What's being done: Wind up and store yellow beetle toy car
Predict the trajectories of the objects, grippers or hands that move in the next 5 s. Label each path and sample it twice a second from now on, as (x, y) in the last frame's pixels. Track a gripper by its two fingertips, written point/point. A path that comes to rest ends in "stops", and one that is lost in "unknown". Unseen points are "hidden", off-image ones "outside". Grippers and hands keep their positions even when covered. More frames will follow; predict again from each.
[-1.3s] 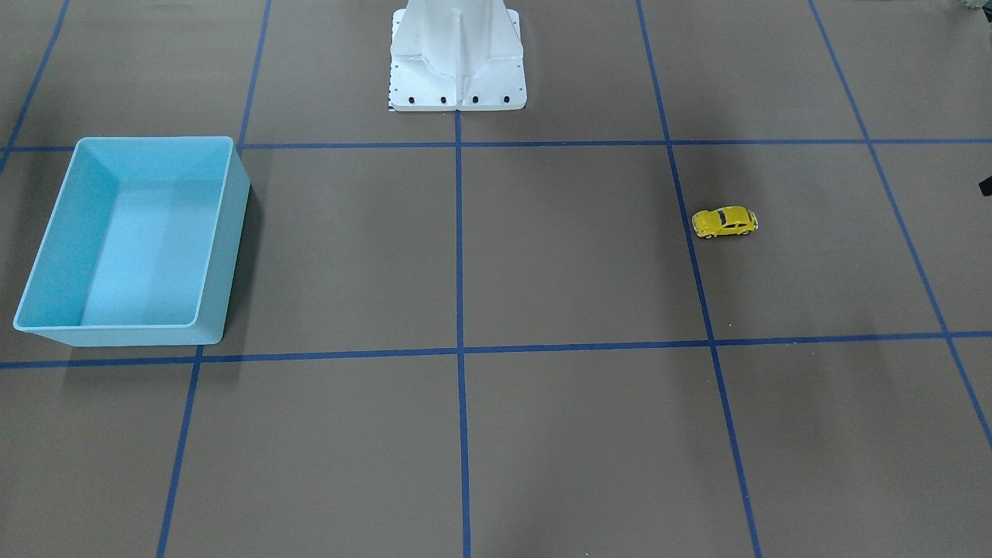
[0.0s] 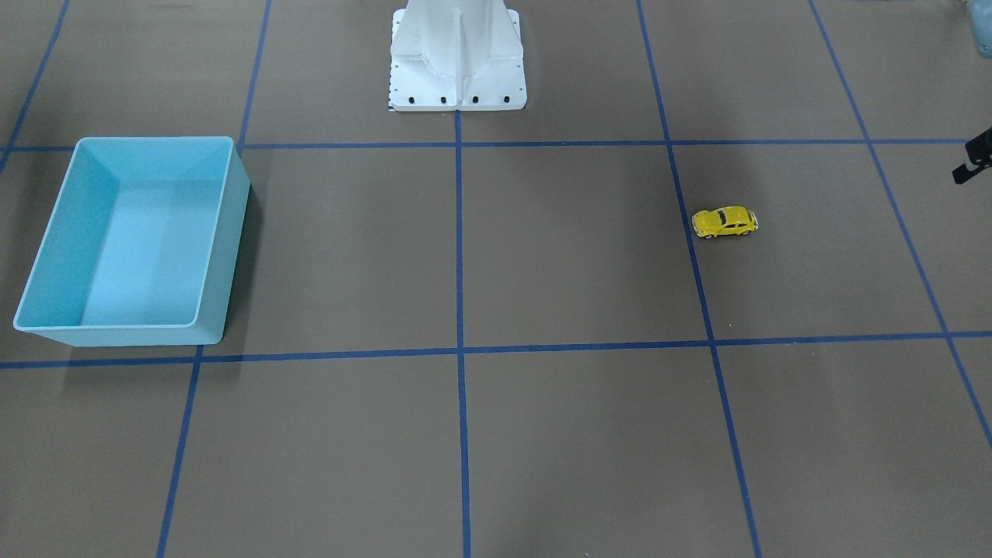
robot's left gripper: outside/(949, 179) (876, 194)/(818, 165) (730, 153)/(688, 112) (689, 137)/(669, 93) (710, 151)/(710, 109) (721, 207)/(721, 166) (725, 232)/(722, 190) (722, 243)/(716, 200) (720, 252)/(713, 211) (713, 247)/(707, 207) (711, 243)/(706, 202)

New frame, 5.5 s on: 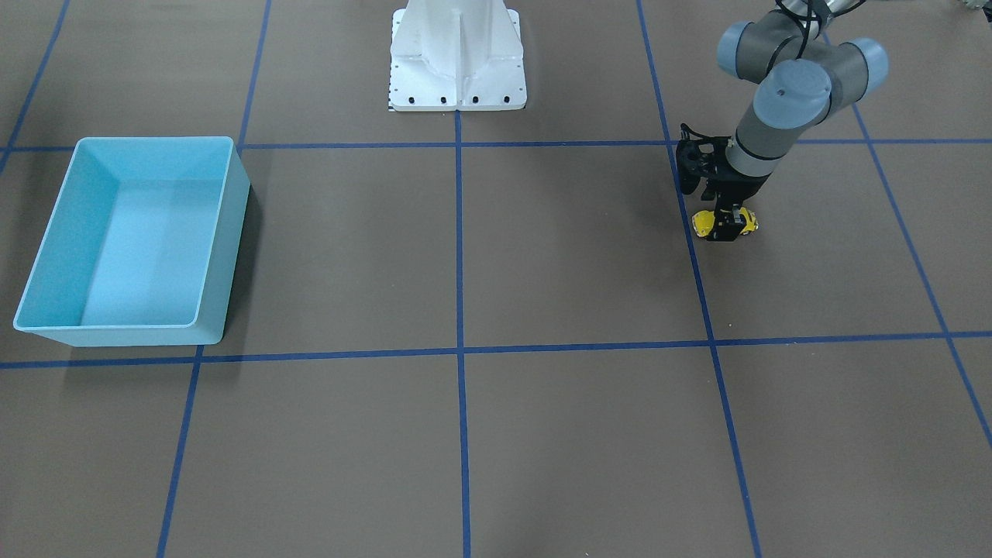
yellow beetle toy car: (725, 222) (710, 221) (695, 221) (679, 221) (655, 236) (639, 244) (637, 242) (635, 239) (636, 238) stops
robot's left gripper: (712, 242)/(708, 205) (710, 237)/(707, 214) (701, 234)/(698, 211) (666, 236)/(663, 212) (630, 255)/(626, 231) (621, 262)/(617, 238) (617, 258)/(614, 234) (617, 257)/(614, 232) (619, 257)/(616, 232) (621, 256)/(618, 231) (627, 254)/(624, 230)

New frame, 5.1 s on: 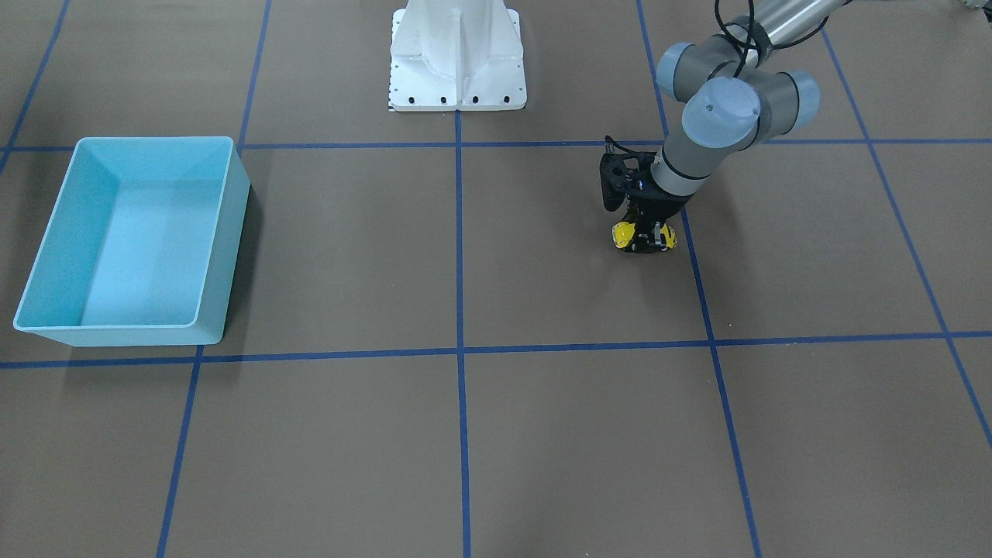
yellow beetle toy car: (643, 236) (651, 232) (658, 228) (665, 225) (662, 224) (658, 224) (652, 227) (646, 230) (647, 230) stops
robot's left gripper: (628, 254)/(625, 229) (634, 252)/(630, 228) (641, 249)/(637, 224) (650, 242)/(646, 218) (651, 240)/(648, 216) (642, 242)/(639, 218) (628, 248)/(625, 224) (628, 248)/(625, 224) (629, 247)/(627, 223) (633, 246)/(631, 222) (637, 245)/(635, 221)

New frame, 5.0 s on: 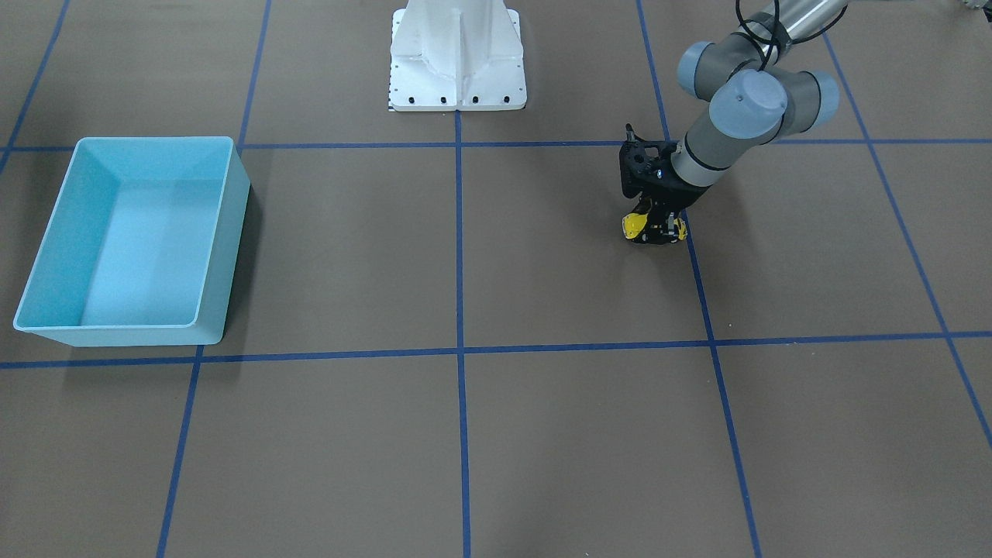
yellow beetle toy car: (654, 226) (660, 225) (664, 223) (668, 221) (672, 220) (676, 219) (681, 218) (685, 216) (689, 214) (692, 213) (592, 211)
robot's left gripper: (637, 245)/(635, 221) (642, 242)/(640, 219) (647, 239)/(645, 215) (653, 237)/(650, 213) (654, 236)/(651, 212) (659, 236)/(656, 213) (663, 235)/(661, 212) (667, 234)/(665, 210) (673, 232)/(670, 208) (676, 231)/(674, 205) (711, 247)/(703, 202)

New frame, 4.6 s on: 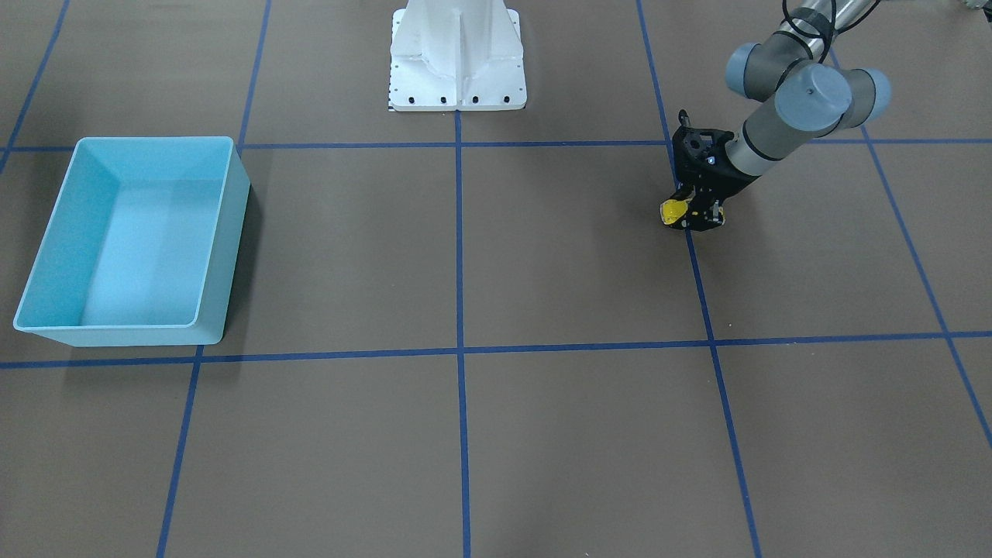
yellow beetle toy car: (693, 212) (574, 211) (456, 209) (369, 208) (356, 208) (342, 208) (333, 208) stops
robot's left gripper: (677, 233)/(675, 203) (726, 249)/(716, 204) (851, 258)/(816, 212) outside/(940, 201) outside outside stops
robot's right gripper: outside outside outside outside outside outside (174, 186)/(119, 232) (272, 154)/(246, 200) (295, 165)/(283, 208) (312, 173)/(303, 215) (326, 186)/(318, 228)

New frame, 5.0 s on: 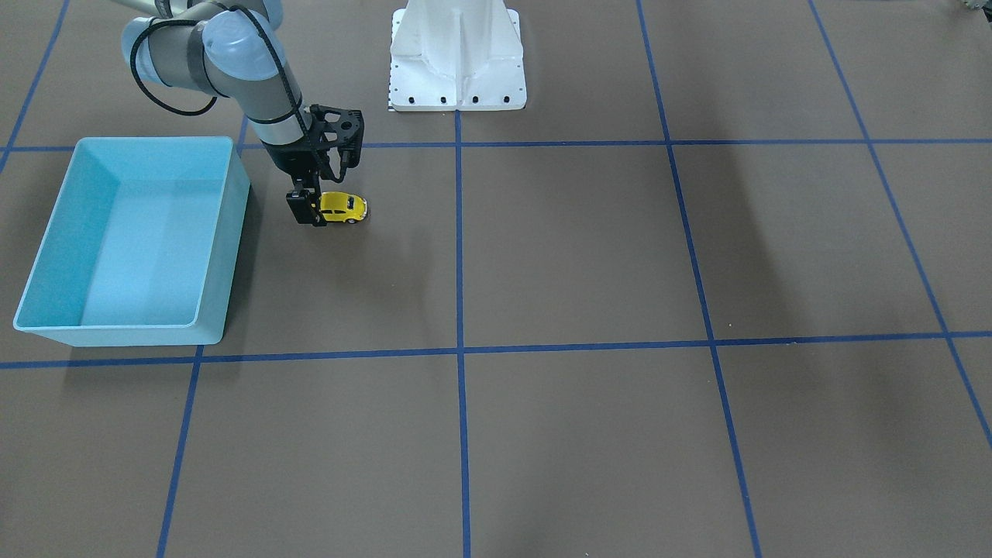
yellow beetle toy car: (333, 208) (333, 208) (333, 208) (334, 207) (336, 205) (276, 195) (188, 180) (148, 184) (150, 203) (153, 221) (156, 231)
robot's right gripper: (326, 186)/(318, 228) (328, 189)/(321, 230) (330, 189)/(323, 230) (333, 197)/(329, 224) (335, 198)/(330, 219) (291, 183)/(283, 206) (178, 156)/(173, 181) (143, 189)/(140, 213) (145, 218)/(141, 241) (154, 220)/(151, 243) (158, 209)/(153, 247)

